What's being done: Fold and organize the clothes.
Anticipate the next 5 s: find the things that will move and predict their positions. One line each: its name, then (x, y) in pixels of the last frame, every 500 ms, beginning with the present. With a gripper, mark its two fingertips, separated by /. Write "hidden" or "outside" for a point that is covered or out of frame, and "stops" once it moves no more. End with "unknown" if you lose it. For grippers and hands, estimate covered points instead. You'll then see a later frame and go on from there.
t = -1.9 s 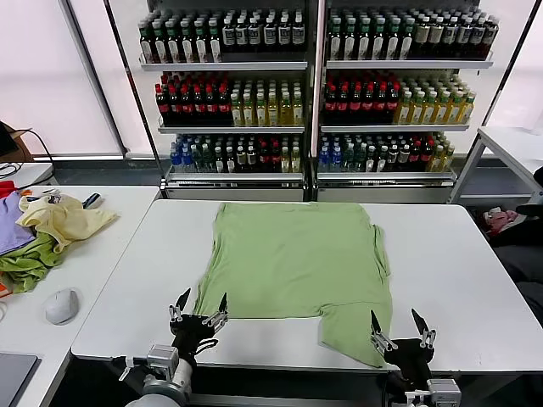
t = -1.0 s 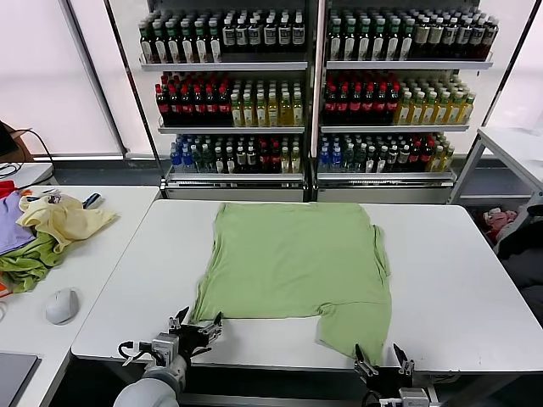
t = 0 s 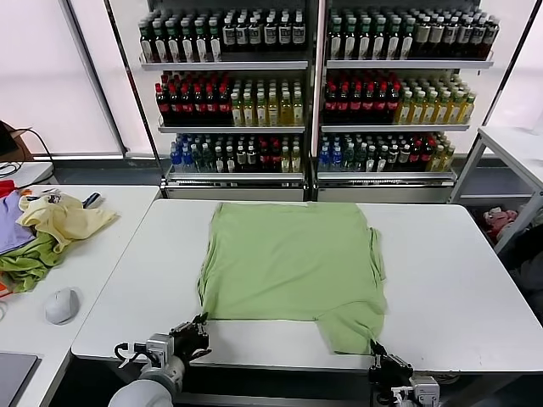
light green shirt: (294, 270) (294, 256) (294, 246) (293, 244) (293, 242) (293, 242) (293, 242) (295, 248) (300, 265) (305, 282) (308, 293)
robot's left gripper: (206, 308)/(208, 308) (210, 287)/(212, 288) (212, 269)/(214, 270) (214, 254)/(216, 254) (204, 252)/(215, 256) (193, 266)/(221, 273) (203, 269)/(219, 272) (212, 271)/(214, 271) (211, 285)/(213, 285) (200, 316)/(202, 316) (179, 308)/(199, 311)
robot's right gripper: (378, 327)/(375, 327) (389, 277)/(386, 277) (382, 246)/(379, 246) (371, 244)/(368, 244) (379, 252)/(362, 254) (398, 268)/(366, 270) (382, 276)/(364, 277) (376, 280)/(372, 280) (388, 293)/(384, 293) (408, 320)/(404, 320) (419, 296)/(392, 299)

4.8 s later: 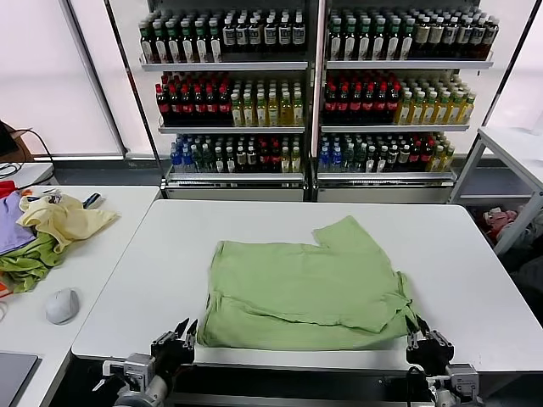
light green shirt: (308, 293) (308, 293) (308, 293) (308, 293) (308, 293) (307, 293) (304, 293) (304, 293) (308, 297) (310, 308) (309, 311)
robot's left gripper: (187, 319)/(197, 320) (180, 286)/(213, 290) (197, 251)/(228, 254) (206, 238)/(234, 240) (211, 244)/(238, 246) (221, 251)/(236, 252) (225, 251)/(226, 251) (218, 239)/(220, 239) (222, 252)/(224, 252) (227, 280)/(229, 280) (214, 282)/(230, 285)
robot's right gripper: (417, 312)/(399, 314) (410, 269)/(375, 272) (379, 238)/(350, 241) (373, 223)/(346, 224) (368, 225)/(342, 227) (358, 231)/(346, 232) (349, 231)/(348, 231) (355, 226)/(353, 226) (383, 241)/(381, 241) (395, 272)/(393, 272) (406, 283)/(387, 283)

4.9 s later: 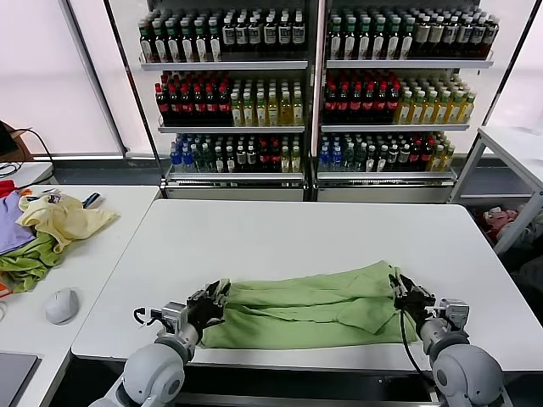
light green shirt: (311, 311) (300, 309) (290, 307) (280, 305) (222, 295) (245, 294) (263, 296) (266, 298) stops
robot's left gripper: (218, 283)/(231, 285) (201, 294)/(233, 299) (205, 305)/(223, 307) (183, 291)/(186, 291) (140, 261)/(143, 260) (205, 251)/(207, 250) (259, 262)/(261, 261) (280, 263)/(291, 261) (253, 265)/(278, 257) (215, 286)/(246, 284) (219, 289)/(242, 289)
robot's right gripper: (402, 281)/(388, 281) (413, 286)/(381, 286) (411, 283)/(378, 283) (408, 275)/(375, 275) (407, 268)/(374, 268) (408, 266)/(375, 267) (404, 268)/(371, 269) (401, 268)/(368, 270) (398, 266)/(365, 268) (398, 265)/(365, 268) (402, 263)/(368, 266)

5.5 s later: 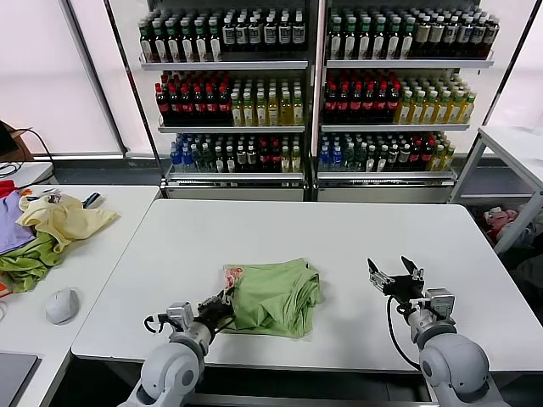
light green shirt: (271, 298) (240, 291) (147, 258) (167, 263) (214, 276) (233, 282) (234, 281) (235, 279) (253, 270) (286, 256) (309, 248)
robot's left gripper: (232, 289)/(236, 289) (204, 270)/(206, 269) (125, 228)/(127, 227) (188, 245)/(191, 245) (264, 260)/(273, 262) (270, 258)/(298, 264) (208, 261)/(242, 262) (186, 274)/(221, 273) (184, 280)/(220, 280) (189, 280)/(224, 280) (198, 278)/(233, 279)
robot's right gripper: (401, 261)/(367, 264) (400, 259)/(367, 261) (397, 256)/(364, 258) (398, 254)/(365, 256) (400, 254)/(367, 255) (378, 256)/(346, 259) (311, 262)/(280, 266) (278, 263)/(256, 264) (287, 255)/(282, 255) (328, 229)/(326, 230) (371, 215)/(355, 219)

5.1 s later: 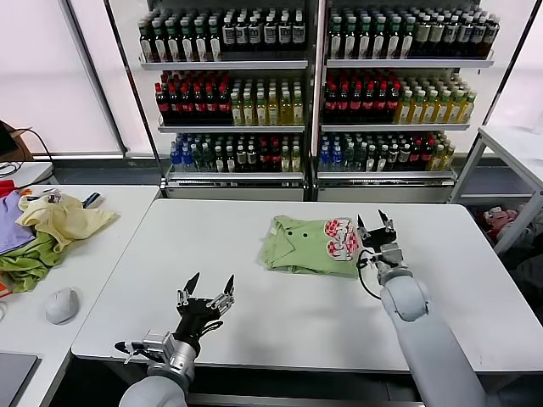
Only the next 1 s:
robot's right gripper: (379, 214)/(359, 219) (410, 246)/(376, 250) (421, 261)/(383, 265)

